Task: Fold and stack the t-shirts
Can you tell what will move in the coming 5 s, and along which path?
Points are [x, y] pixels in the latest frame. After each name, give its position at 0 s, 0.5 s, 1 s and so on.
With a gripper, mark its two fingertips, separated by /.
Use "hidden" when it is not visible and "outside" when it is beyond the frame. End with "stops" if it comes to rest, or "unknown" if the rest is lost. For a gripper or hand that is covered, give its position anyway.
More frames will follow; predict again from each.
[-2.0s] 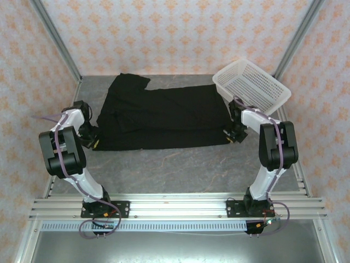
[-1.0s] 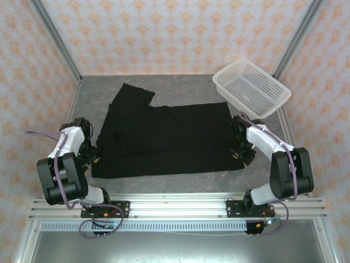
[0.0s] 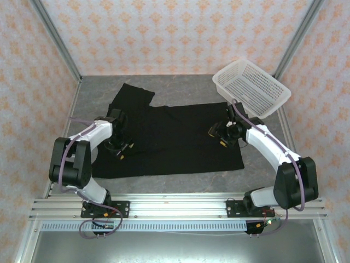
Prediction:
black t-shirt with floral print: [162, 138] [162, 138] [162, 138] [162, 138] [162, 138] [162, 138] [159, 139] [153, 141] stops
robot's left gripper: [122, 156]/[130, 149] [129, 140]/[129, 140] [141, 128]/[141, 128] [149, 128]/[149, 128] [144, 122]/[157, 123] [116, 147]/[121, 144] [104, 156]/[108, 153] [90, 161]/[94, 157] [87, 163]/[90, 158] [86, 154]/[92, 148] [110, 104]/[118, 98]
robot's right gripper: [210, 136]/[220, 141] [207, 131]/[216, 136] [206, 128]/[214, 133] [206, 128]/[214, 133] [206, 128]/[214, 133] [214, 136]/[220, 140] [209, 152]/[215, 155] [195, 156]/[202, 159] [213, 158]/[222, 161] [214, 146]/[224, 149] [206, 112]/[215, 113]

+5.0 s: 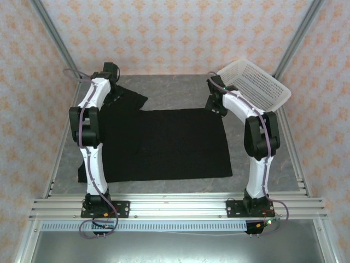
black t-shirt with floral print: [151, 142] [151, 142] [151, 142] [151, 142] [151, 143] [152, 144] [152, 144] [152, 144] [153, 143] [157, 142] [161, 150]
white plastic basket: [251, 89] [260, 88] stops
robot's left gripper: [111, 103]/[119, 97] [113, 91]/[121, 85] [111, 90]/[120, 83] [113, 93]/[123, 84] [118, 104]/[125, 101] [116, 104]/[116, 104] [119, 99]/[119, 99] [119, 99]/[119, 99] [117, 93]/[117, 93] [110, 102]/[110, 102] [99, 137]/[99, 137]
robot's right gripper: [209, 108]/[219, 110] [225, 100]/[234, 102] [208, 96]/[218, 98] [204, 104]/[215, 105] [202, 98]/[212, 100] [208, 105]/[218, 108] [212, 105]/[220, 108] [216, 107]/[216, 107] [221, 105]/[221, 105] [225, 108]/[225, 108] [229, 125]/[229, 125]

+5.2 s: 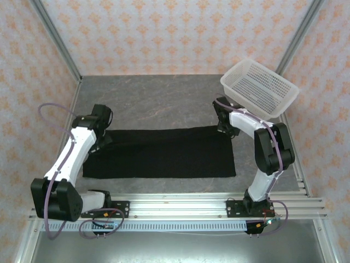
robot's left gripper: [97, 147]/[97, 147] [94, 160]/[94, 160] [97, 167]/[97, 167] [96, 168]/[96, 168] [96, 168]/[96, 168] [98, 163]/[98, 163] [107, 165]/[107, 165] [114, 163]/[114, 163] [101, 159]/[101, 159] [90, 157]/[104, 153] [98, 159]/[106, 154]
robot's right gripper: [230, 131]/[230, 131] [231, 136]/[231, 136] [233, 142]/[233, 142] [232, 142]/[236, 142] [229, 143]/[231, 144] [229, 149]/[230, 149] [229, 144]/[230, 144] [229, 144]/[231, 144] [229, 144]/[231, 144] [229, 145]/[231, 145] [225, 142]/[227, 143]

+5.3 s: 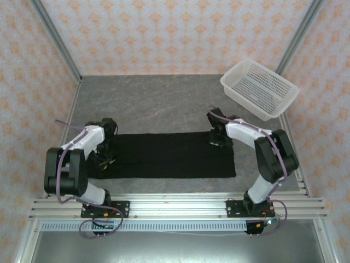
black t-shirt with floral print: [161, 155] [168, 144] [177, 136] [177, 136] [185, 131] [178, 133] [178, 133] [178, 133] [178, 133] [170, 135] [164, 138]
robot's left gripper: [104, 167]/[108, 164] [106, 144]/[113, 141] [110, 116]/[120, 110] [138, 132]/[143, 127] [150, 106]/[155, 102] [157, 99]/[165, 93] [152, 136]/[164, 131] [166, 178]/[177, 173] [162, 186]/[174, 181] [156, 186]/[156, 186] [141, 189]/[141, 189]
robot's right gripper: [215, 145]/[218, 145] [221, 142]/[224, 143] [228, 139]/[232, 140] [227, 137]/[230, 138] [219, 155]/[222, 155] [197, 164]/[201, 166] [209, 145]/[219, 149] [213, 158]/[223, 161] [213, 162]/[222, 164] [207, 166]/[217, 168] [188, 185]/[198, 184]

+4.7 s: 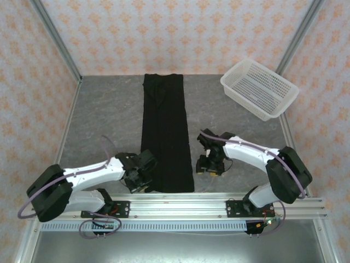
black t-shirt with floral print: [165, 136] [164, 138] [164, 137] [163, 131] [163, 117] [163, 114] [163, 111] [163, 110] stops
robot's left gripper: [144, 188]/[144, 188] [141, 189]/[141, 189] [140, 189]/[140, 189] [141, 172]/[141, 172] [142, 139]/[142, 139] [143, 120]/[143, 120] [145, 112]/[145, 112] [137, 110]/[145, 104] [140, 133]/[146, 128] [137, 148]/[145, 139] [144, 140]/[144, 140]
robot's right gripper: [199, 175]/[209, 175] [183, 188]/[193, 187] [186, 187]/[186, 187] [181, 171]/[181, 171] [182, 137]/[182, 137] [182, 118]/[182, 118] [183, 110]/[183, 110] [184, 102]/[191, 104] [178, 127]/[183, 128] [179, 136]/[187, 141] [180, 137]/[180, 137]

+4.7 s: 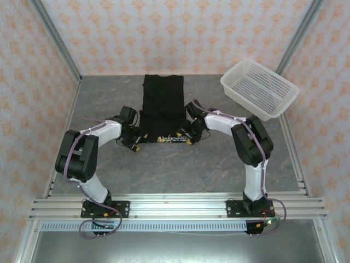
black t-shirt with floral print: [163, 110] [164, 106] [164, 91] [165, 119] [168, 123] [171, 124] [173, 124] [174, 117] [174, 116] [176, 117] [178, 119]
robot's left gripper: [139, 147]/[146, 138] [145, 129]/[145, 129] [143, 103]/[143, 103] [144, 158]/[144, 158] [145, 166]/[145, 166] [150, 133]/[150, 133] [149, 108]/[149, 108] [145, 101]/[151, 94] [161, 120]/[167, 113] [160, 111]/[166, 105] [156, 116]/[163, 110]
robot's right gripper: [178, 137]/[185, 141] [179, 131]/[179, 131] [180, 97]/[180, 97] [188, 149]/[188, 149] [191, 162]/[191, 162] [193, 134]/[193, 134] [190, 103]/[190, 103] [187, 89]/[194, 98] [194, 99]/[197, 102] [187, 121]/[192, 126] [188, 118]/[197, 126]

